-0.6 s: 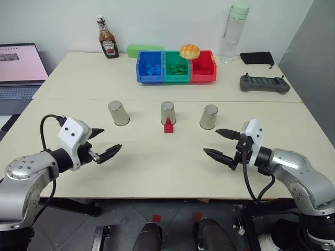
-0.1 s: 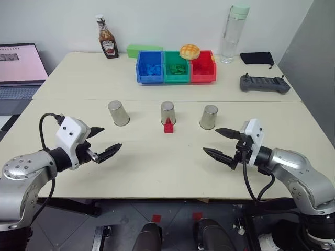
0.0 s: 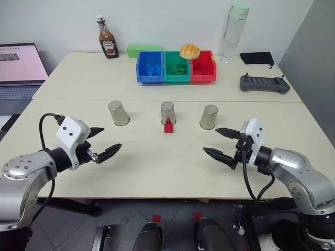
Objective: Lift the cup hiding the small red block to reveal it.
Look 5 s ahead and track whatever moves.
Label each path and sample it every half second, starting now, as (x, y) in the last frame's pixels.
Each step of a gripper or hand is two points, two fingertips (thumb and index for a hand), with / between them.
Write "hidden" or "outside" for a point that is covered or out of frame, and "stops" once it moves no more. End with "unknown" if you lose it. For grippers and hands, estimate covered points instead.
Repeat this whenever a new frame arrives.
steel cup: (168, 113) (168, 113) (168, 113) (167, 114) (166, 117) (173, 124) (189, 121) (205, 119) stops
steel cup: (209, 117) (209, 117) (209, 117) (209, 117) (209, 117) (201, 117) (182, 117) (162, 118) stops
left gripper: (104, 129)/(122, 144) (103, 130)/(121, 144) (102, 130)/(119, 144) (100, 130)/(118, 144) (99, 130)/(117, 144) (100, 129)/(118, 144) (101, 128)/(118, 144) (102, 128)/(119, 143) (119, 132)/(132, 151) (129, 131)/(141, 151) (129, 131)/(142, 150)
right gripper: (215, 130)/(203, 148) (215, 129)/(203, 148) (217, 129)/(205, 147) (218, 130)/(206, 148) (220, 131)/(207, 149) (219, 131)/(207, 149) (219, 131)/(207, 149) (218, 131)/(206, 149) (225, 118)/(208, 130) (217, 116)/(201, 124) (208, 111)/(193, 116)
hand on the left: outside outside outside outside (170, 119)/(158, 118) (184, 113)/(172, 115) (210, 78)/(204, 82) (236, 42)/(237, 49) outside outside outside

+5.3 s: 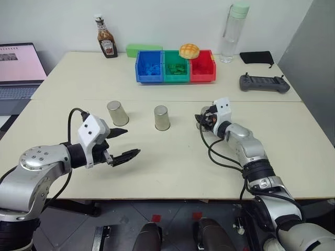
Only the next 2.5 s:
steel cup: (205, 119) (209, 103) (231, 114) (229, 118) stops
left gripper: (128, 131)/(140, 150) (128, 128)/(141, 147) (132, 128)/(145, 149) (135, 128)/(147, 148) (127, 129)/(140, 148) (122, 131)/(136, 150)
right gripper: (209, 111)/(195, 115) (215, 94)/(198, 98) (235, 106)/(220, 110) (232, 107)/(217, 112) (229, 106)/(212, 118) (225, 115)/(208, 132)

